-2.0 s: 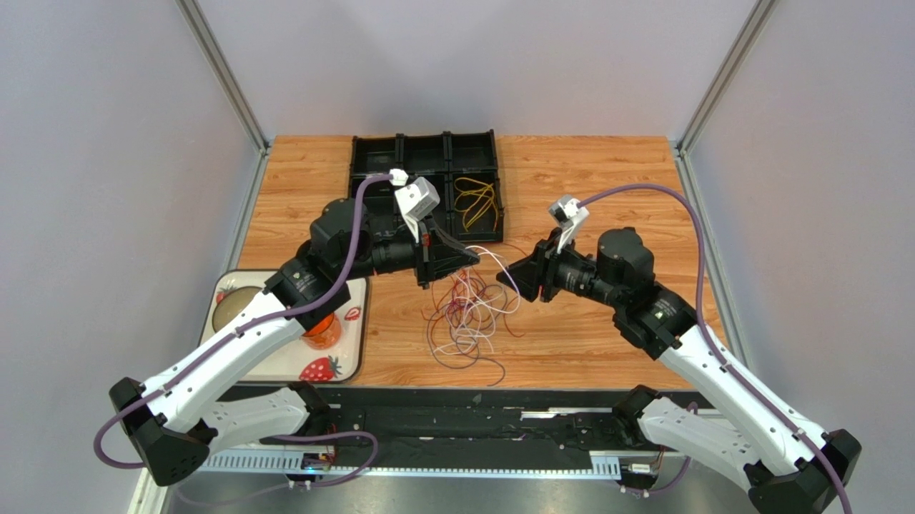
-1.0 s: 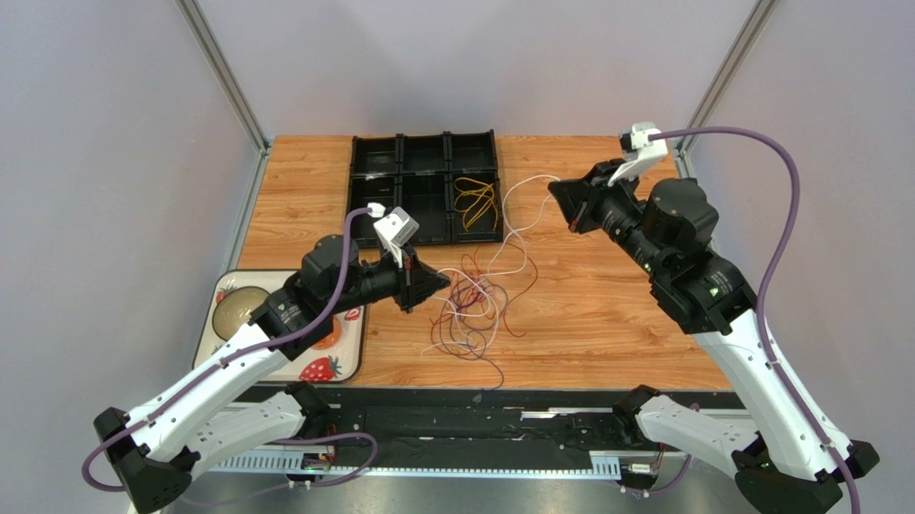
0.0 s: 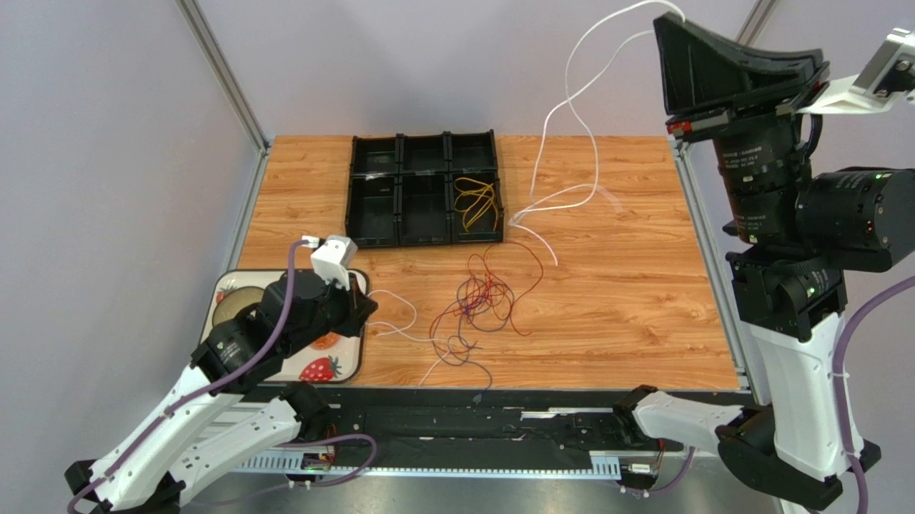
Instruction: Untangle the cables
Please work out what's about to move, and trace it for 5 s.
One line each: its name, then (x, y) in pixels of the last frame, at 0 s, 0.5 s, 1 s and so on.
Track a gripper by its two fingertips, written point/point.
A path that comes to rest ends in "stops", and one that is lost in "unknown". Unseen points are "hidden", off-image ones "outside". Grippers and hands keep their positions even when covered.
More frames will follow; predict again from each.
white cable: (572, 143) (529, 150) (444, 113) (431, 143) (417, 137) (409, 152) (409, 147) (408, 156) (415, 174) (419, 186) (415, 192)
white cable: (409, 328) (396, 327) (387, 326) stops
robot's left gripper: (376, 304)/(376, 304) (360, 304)/(360, 304) (347, 302)/(347, 302) stops
robot's right gripper: (661, 12)/(661, 12) outside (481, 17)/(481, 17) (459, 31)/(460, 31) (430, 46)/(431, 46) (421, 52)/(422, 52) (421, 47)/(421, 47) (426, 67)/(427, 67) (438, 105)/(439, 104) (439, 138)/(440, 138) (433, 154)/(433, 154)

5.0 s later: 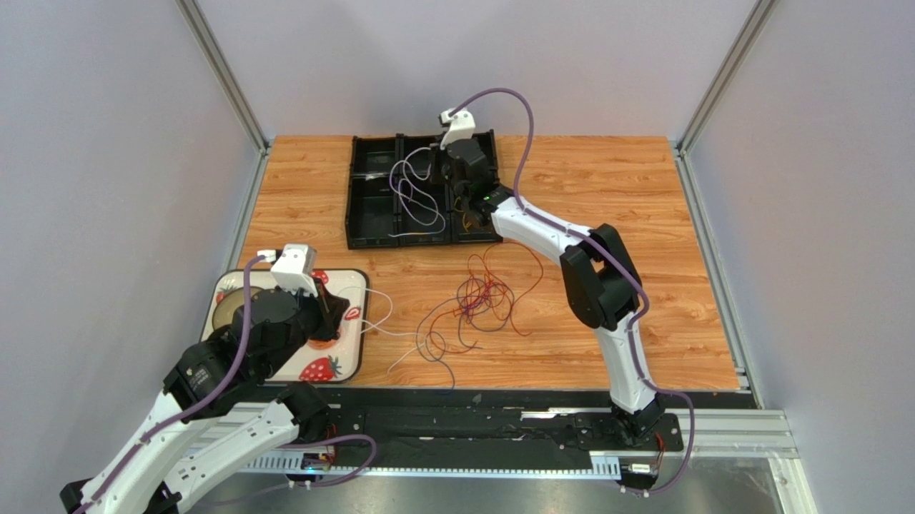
robot's right gripper: (433, 154)/(433, 154) (434, 176)/(435, 175) (438, 197)/(441, 197) (425, 190)/(445, 190) (413, 211)/(436, 209) (407, 225)/(431, 217) (409, 219)/(434, 206) (425, 200)/(444, 191) (431, 187)/(446, 181) (446, 181)/(462, 176) (435, 185)/(456, 179)

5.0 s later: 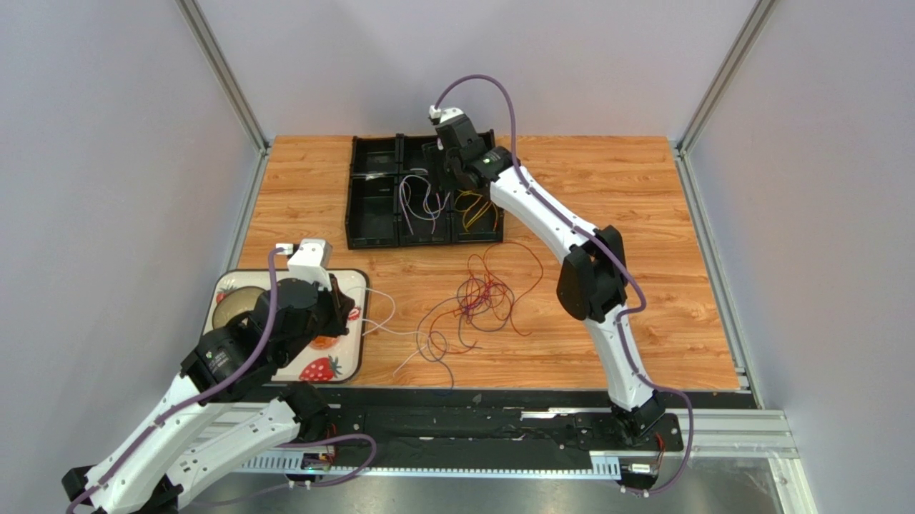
white cable: (389, 324) (392, 314) (389, 291) (385, 295) (383, 298) (382, 298) (344, 276) (296, 271) (316, 281) (325, 287) (326, 288)
blue cable: (449, 326) (449, 326) (447, 326) (445, 326) (445, 324) (445, 321) (450, 315) (430, 307) (426, 315) stops
robot's left gripper: (352, 301)/(352, 301) (360, 283)/(360, 283) (360, 257)/(360, 257) (353, 266)/(353, 266) (352, 272)/(352, 272) (351, 274)/(351, 274) (297, 251)/(297, 251) (241, 247)/(241, 247) (270, 258)/(270, 258) (286, 266)/(286, 266) (281, 267)/(281, 267)
robot's right gripper: (435, 183)/(457, 177) (448, 232)/(470, 226) (442, 300)/(463, 301) (431, 307)/(452, 309) (431, 296)/(453, 299) (442, 295)/(443, 295) (504, 267)/(504, 267) (556, 250)/(556, 250) (447, 300)/(462, 296) (409, 353)/(421, 340) (392, 333)/(404, 322)

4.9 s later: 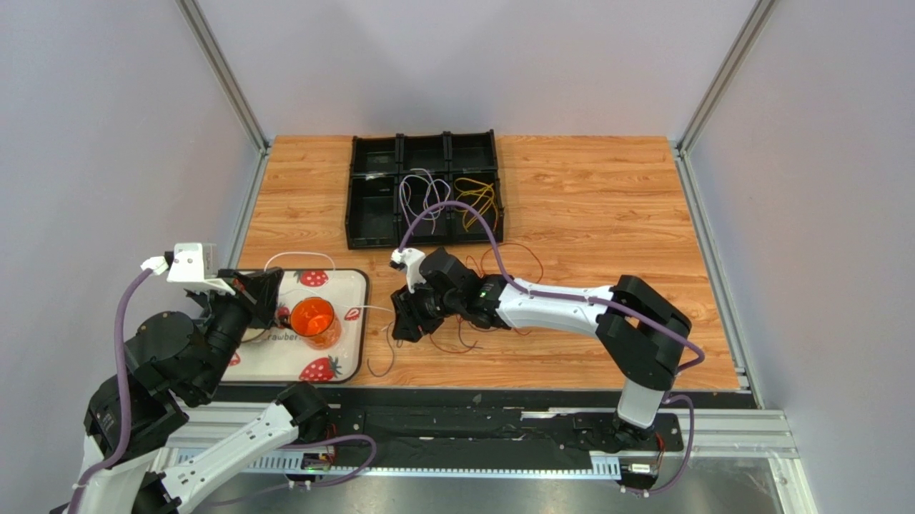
white cable: (326, 288) (326, 288) (315, 280) (261, 246) (337, 213) (421, 184) (425, 170) (427, 155) (429, 161) (427, 189) (427, 198)
blue cable: (425, 318) (425, 318) (426, 318) (462, 295) (480, 293) (496, 299) (500, 306) stops
robot's left gripper: (281, 267)/(281, 267) (280, 267)/(280, 267) (274, 260)/(274, 260) (225, 216)/(225, 216) (316, 179)/(316, 179) (389, 145)/(389, 145) (408, 128)/(408, 128) (408, 122)/(408, 122) (411, 120)/(411, 120) (413, 167)/(413, 167) (414, 183)/(414, 183)
robot's right gripper: (394, 335)/(406, 324) (390, 331)/(400, 322) (396, 329)/(397, 328) (447, 290)/(448, 289) (500, 258)/(500, 258) (550, 287)/(550, 287) (550, 307)/(551, 307) (547, 311)/(547, 311) stops

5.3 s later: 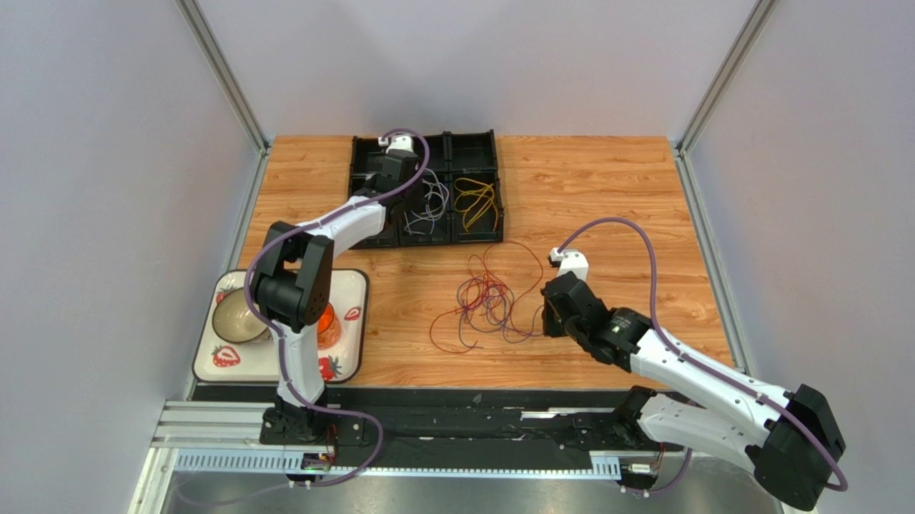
blue cable: (502, 308) (502, 308) (501, 302) (499, 293) (510, 247) (526, 213) (523, 225) (518, 233) (520, 234) (521, 231) (513, 206)
robot's left gripper: (417, 195)/(417, 195) (411, 191)/(428, 189) (401, 173)/(423, 170) (412, 207)/(432, 206) (447, 240)/(465, 244) (443, 246)/(461, 251) (467, 278)/(482, 289) (483, 269)/(499, 282) (508, 250)/(523, 261) (516, 240)/(516, 240) (497, 180)/(497, 180)
robot's right gripper: (544, 315)/(545, 315) (542, 310)/(542, 310) (541, 302)/(541, 302) (539, 270)/(540, 270) (544, 184)/(544, 184) (603, 114)/(604, 114) (545, 160)/(546, 160) (550, 163)/(551, 163) (557, 168)/(558, 168) (564, 170)/(565, 170) (564, 171)/(565, 171)

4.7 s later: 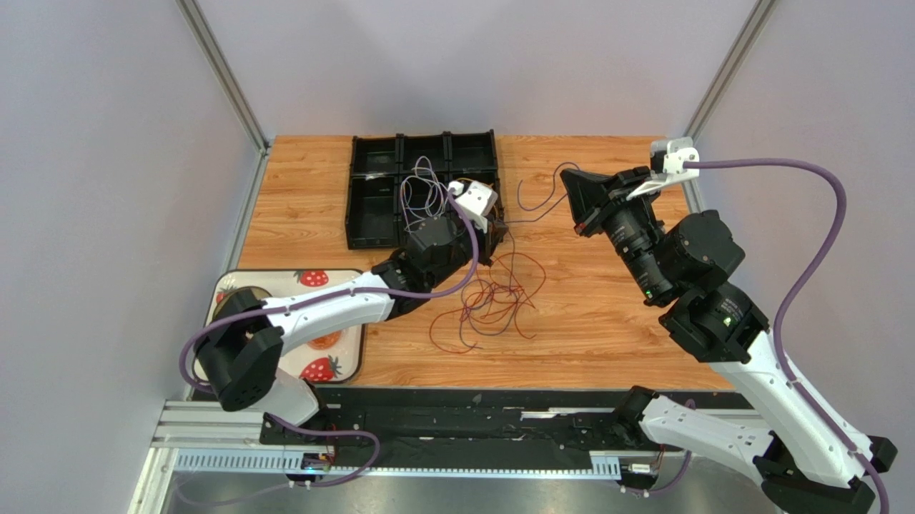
blue cable: (520, 228) (507, 188) (500, 212) (470, 224) (421, 213) (390, 205) (379, 202) (379, 200) (376, 212) (375, 221) (375, 221)
robot's left gripper: (507, 227)/(507, 227) (472, 140)/(472, 140) (481, 170)/(481, 170) (460, 206)/(460, 206) (389, 193)/(389, 193) (368, 183)/(368, 183) (364, 176)/(364, 176) (348, 169)/(365, 168) (352, 182)/(368, 181) (350, 190)/(367, 188) (369, 202)/(399, 201)
robot's right gripper: (565, 171)/(566, 171) (558, 177)/(559, 177) (533, 191)/(533, 191) (469, 211)/(470, 211) (405, 186)/(405, 186) (375, 180)/(375, 180) (373, 176)/(374, 176) (372, 172)/(396, 166) (385, 171)/(408, 167) (411, 195)/(434, 190) (462, 209)/(486, 205)

